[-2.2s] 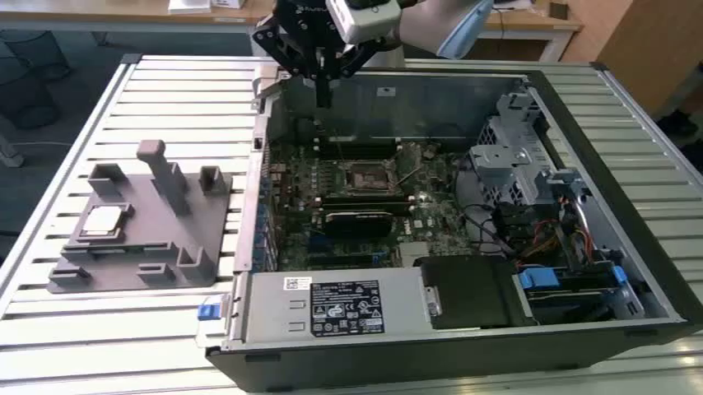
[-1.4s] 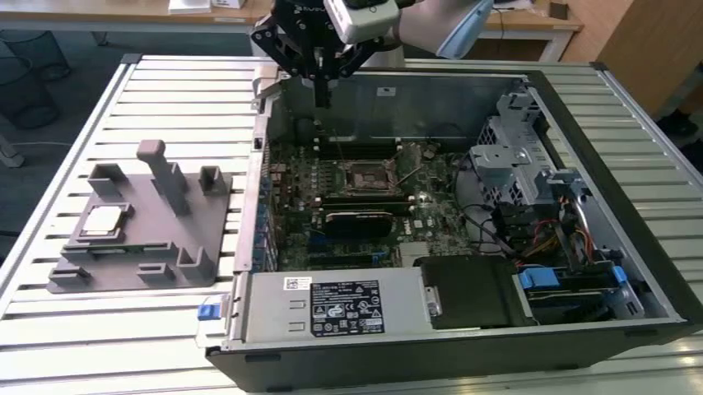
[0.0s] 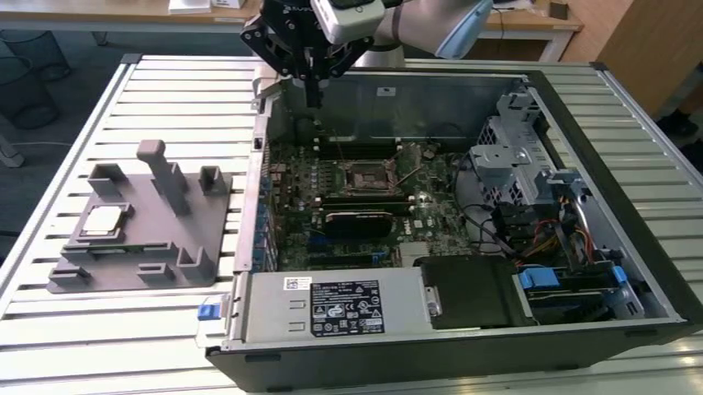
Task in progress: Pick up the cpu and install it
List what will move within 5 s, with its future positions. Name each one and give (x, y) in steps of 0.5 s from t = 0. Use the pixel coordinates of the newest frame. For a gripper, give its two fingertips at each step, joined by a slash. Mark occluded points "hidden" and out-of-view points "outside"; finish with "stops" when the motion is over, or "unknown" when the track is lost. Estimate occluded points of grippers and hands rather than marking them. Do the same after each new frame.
gripper: (315, 112)/(314, 112) (313, 112)/(311, 112) (310, 112)/(309, 112) (309, 112)/(308, 112) (307, 112)/(306, 112) (306, 112)/(304, 112) (305, 112)/(304, 112) stops

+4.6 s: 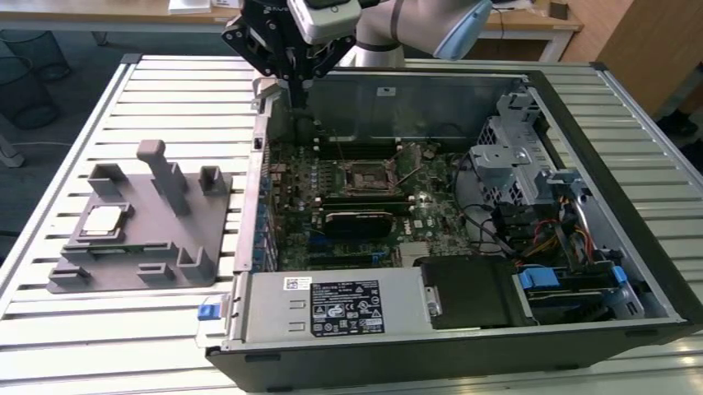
gripper: (300, 112)/(299, 112) (299, 112)/(298, 112) (297, 112)/(295, 112) (293, 113)/(292, 113) (288, 113)/(287, 113) (283, 113)/(282, 113) (278, 113)/(276, 113) (272, 113)/(271, 113) (267, 113)/(266, 113) (262, 113)/(260, 113) (256, 113)/(255, 113)

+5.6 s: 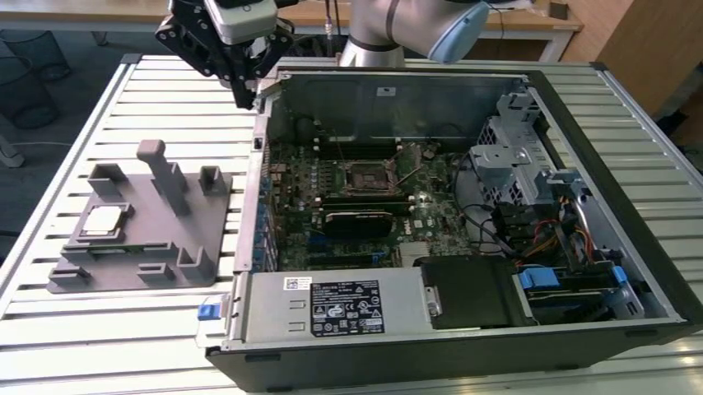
gripper: (249, 113)/(248, 113) (242, 114)/(241, 113) (233, 114)/(232, 114) (225, 117)/(224, 117) (218, 122)/(217, 122) (203, 126)/(202, 126) (184, 128)/(182, 128) (164, 131)/(163, 131) (144, 134)/(143, 134) (130, 139)/(129, 139) (125, 143)/(123, 143)

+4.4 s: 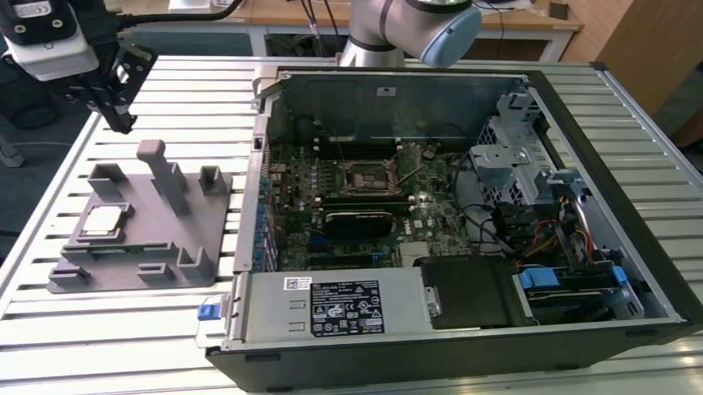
gripper: (132, 138)/(131, 138) (125, 142)/(124, 142) (125, 145)/(123, 145) (124, 146)/(122, 146) (113, 148)/(112, 148) (103, 150)/(101, 150) (92, 153)/(91, 153) (82, 157)/(81, 157) (74, 161)/(73, 161) (66, 163)/(65, 163) (59, 164)/(58, 164)

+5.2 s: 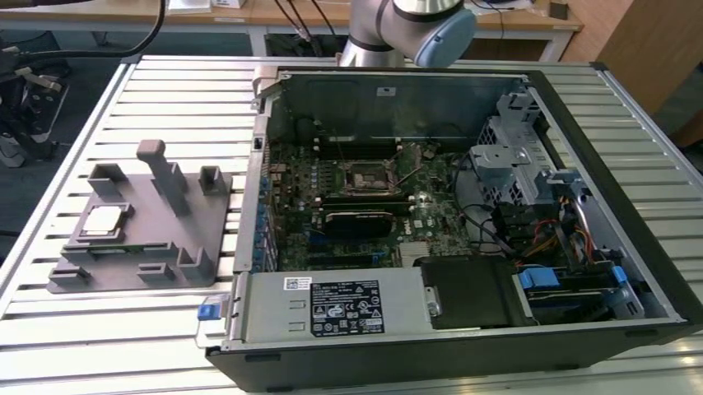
gripper: (57, 164)/(55, 164) (52, 165)/(50, 166) (48, 167)/(47, 167) (45, 168)/(44, 168) (44, 171)/(43, 171) (50, 172)/(38, 173) (64, 176)/(37, 177) (78, 179)/(35, 181) (88, 182)/(31, 184) (93, 185)/(33, 186) (98, 187)/(40, 188)

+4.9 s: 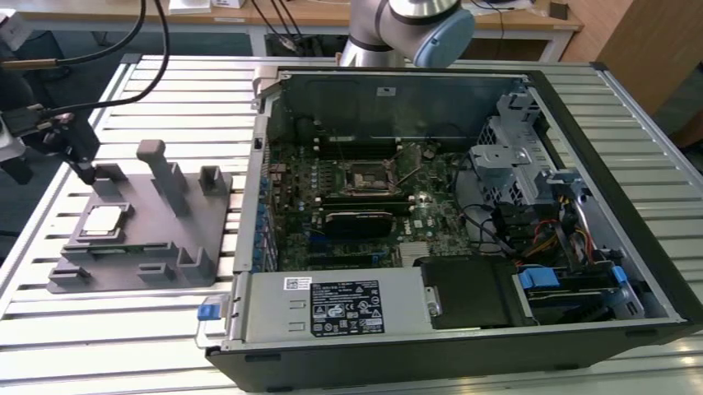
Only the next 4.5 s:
gripper: (97, 187)/(39, 188) (99, 191)/(47, 192) (102, 196)/(51, 196) (105, 200)/(54, 200) (110, 203)/(55, 204) (112, 205)/(58, 206) (114, 208)/(61, 209) (117, 210)/(65, 211) (121, 212)/(69, 214) (123, 216)/(72, 218)

